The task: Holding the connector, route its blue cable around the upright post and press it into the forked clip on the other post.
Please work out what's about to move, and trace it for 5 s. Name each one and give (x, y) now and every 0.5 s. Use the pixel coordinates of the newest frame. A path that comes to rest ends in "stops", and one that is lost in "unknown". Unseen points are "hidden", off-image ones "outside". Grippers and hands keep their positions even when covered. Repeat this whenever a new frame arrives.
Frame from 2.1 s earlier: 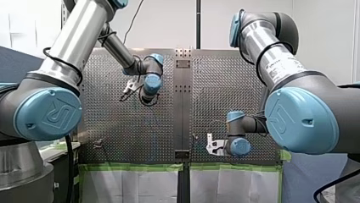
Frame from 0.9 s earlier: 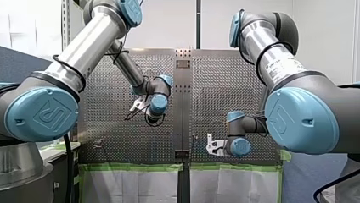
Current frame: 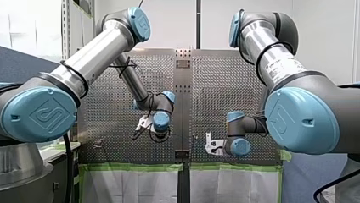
robot's left gripper: (162, 134) (168, 134) (172, 137) (175, 141) (175, 140) (177, 139) (176, 139) (180, 142) stops
robot's right gripper: (219, 146) (216, 145) (213, 145) (211, 145) (212, 144) (212, 144) (214, 144) (216, 143) (220, 142) (223, 140) (224, 141)

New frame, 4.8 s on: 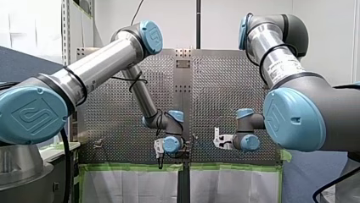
robot's left gripper: (181, 142) (182, 142) (186, 140) (187, 141) (188, 141) (188, 139) (188, 145) (188, 144) (190, 139) (188, 141) (185, 144)
robot's right gripper: (223, 141) (225, 141) (226, 140) (229, 140) (228, 140) (227, 138) (227, 138) (228, 138) (230, 135) stops

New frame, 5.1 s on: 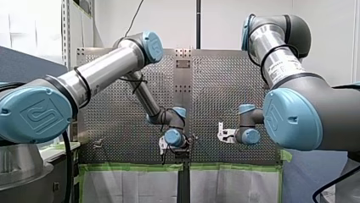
robot's left gripper: (186, 143) (187, 140) (187, 146) (191, 141) (192, 142) (193, 142) (190, 137) (186, 127) (181, 118) (173, 113) (166, 110)

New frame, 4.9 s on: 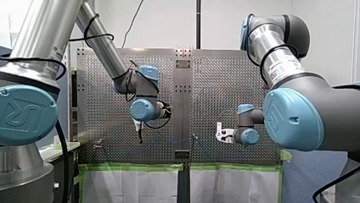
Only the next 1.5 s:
robot's left gripper: (167, 111) (162, 103) (155, 119) (154, 119)

